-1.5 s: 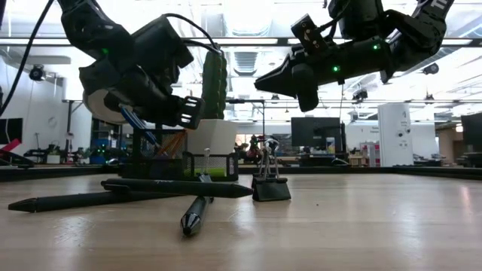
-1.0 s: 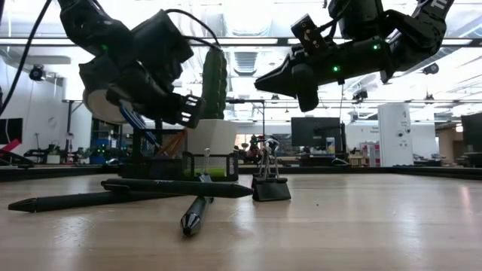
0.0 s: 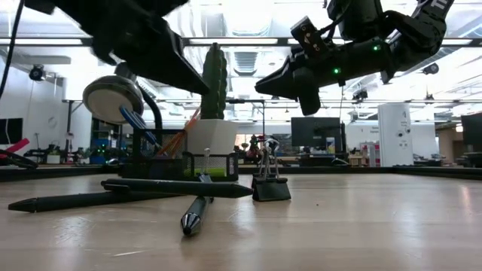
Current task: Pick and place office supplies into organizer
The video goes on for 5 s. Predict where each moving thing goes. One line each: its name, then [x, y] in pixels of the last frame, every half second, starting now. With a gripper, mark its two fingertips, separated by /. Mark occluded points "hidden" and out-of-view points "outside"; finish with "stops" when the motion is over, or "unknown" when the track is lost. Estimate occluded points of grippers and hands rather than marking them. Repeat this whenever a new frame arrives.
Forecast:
robot's left gripper: [208, 90]/[207, 90] [173, 52]/[172, 51] outside [152, 2]/[150, 0] [151, 23]/[149, 21] [148, 34]/[146, 33] [142, 38]/[140, 37] [136, 38]/[134, 37] stops
robot's right gripper: [254, 90]/[254, 89] [255, 94]/[255, 92] [256, 99]/[256, 98] [253, 101]/[253, 100] [261, 109]/[255, 108] [270, 119]/[263, 120] [261, 121]/[254, 121] [234, 104]/[227, 99] [256, 131]/[249, 130] [264, 156]/[256, 155] [265, 160]/[257, 159]

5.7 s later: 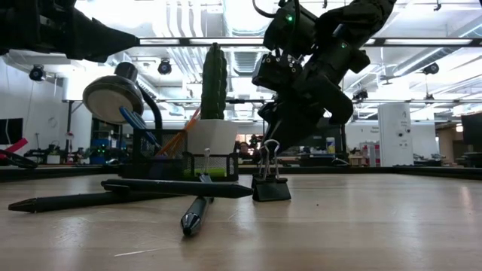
black binder clip: [262, 175] [260, 171] [231, 133] [190, 99] [171, 109] [163, 128] [162, 141] [160, 148] [164, 154] [164, 154] [162, 161]
robot's right gripper: [263, 160]/[261, 160] [259, 158]/[259, 158] [234, 121]/[234, 121] [193, 78]/[193, 78] [177, 88]/[177, 88] [166, 117]/[166, 117] [169, 128]/[169, 128] [165, 135]/[165, 135] [170, 142]/[170, 142] stops

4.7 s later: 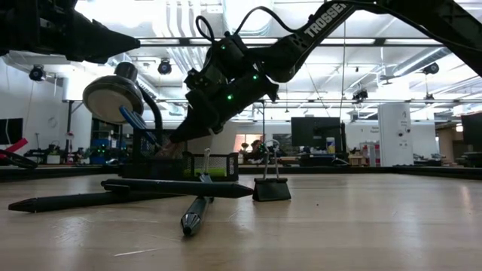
black binder clip: [205, 178] [205, 178] [205, 178] [205, 178] [205, 178] [205, 178] [205, 178] [205, 178] [204, 177] [197, 169] [184, 152]
robot's right gripper: [170, 141]/[170, 141] [166, 129]/[170, 131] [173, 124]/[172, 123] [215, 139]/[205, 135] [212, 140]/[200, 134] [211, 153]/[199, 146] [209, 159]/[198, 153] [208, 159]/[200, 154] [206, 158]/[202, 156] [204, 157]/[204, 157] [178, 126]/[178, 126]

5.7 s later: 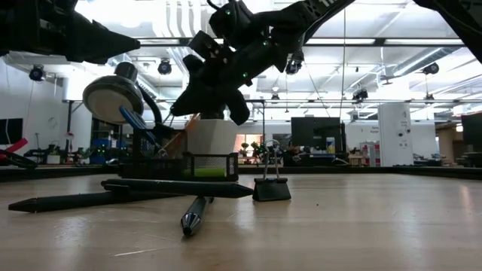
black binder clip: [165, 128] [167, 134] [170, 139] [172, 144] [172, 145] [171, 145] [167, 160] stops
robot's right gripper: [171, 113]/[171, 113] [174, 109]/[174, 109] [172, 117]/[172, 117] [177, 131]/[177, 131] [177, 131]/[177, 131] [175, 131]/[175, 131] [176, 131]/[175, 131] [176, 120]/[175, 120] [194, 98]/[188, 101] [236, 101]/[227, 104] [280, 115]/[266, 120]

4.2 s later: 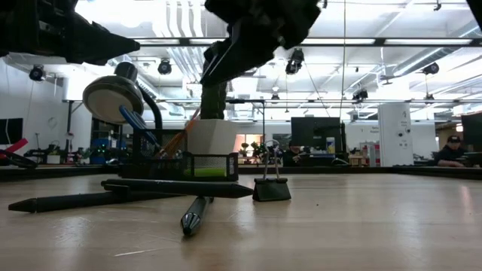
black binder clip: [271, 181] [271, 181] [271, 181] [271, 181] [271, 181] [271, 181] [271, 181] [271, 181] [252, 158] [191, 106] [167, 71]
robot's left gripper: [137, 45]/[134, 44] [137, 45]/[134, 44] [137, 45]/[134, 44] [137, 45]/[134, 44] [135, 53]/[133, 52] stops
robot's right gripper: [211, 81]/[202, 87] [259, 106]/[248, 110] [280, 118]/[267, 123] [276, 116]/[263, 120] [274, 134]/[262, 138] [271, 150]/[259, 152] [275, 169]/[264, 168] [271, 171]/[268, 170] [256, 154]/[256, 154] [187, 93]/[187, 93] [168, 61]/[168, 61]

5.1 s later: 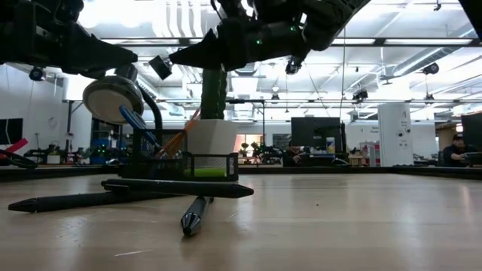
black binder clip: [164, 65] [167, 80] [155, 87] [150, 117] [148, 135] [149, 136] [147, 143] [146, 154] stops
robot's left gripper: [134, 56]/[132, 54] [134, 59]/[132, 57] [137, 52]/[135, 50] [136, 49]/[134, 47] [136, 50]/[134, 48] [136, 50]/[134, 48] [136, 50]/[134, 48] [136, 50]/[134, 48] [136, 51]/[134, 49] [136, 54]/[133, 52] [127, 65]/[123, 62]
robot's right gripper: [169, 59]/[169, 59] [171, 73]/[171, 73] [161, 80]/[161, 80] [154, 114]/[154, 114] [152, 129]/[152, 129] [152, 129]/[152, 129] [153, 130]/[154, 130] [151, 125]/[154, 125] [163, 108]/[165, 109] [173, 91]/[175, 96] [170, 67]/[173, 76]

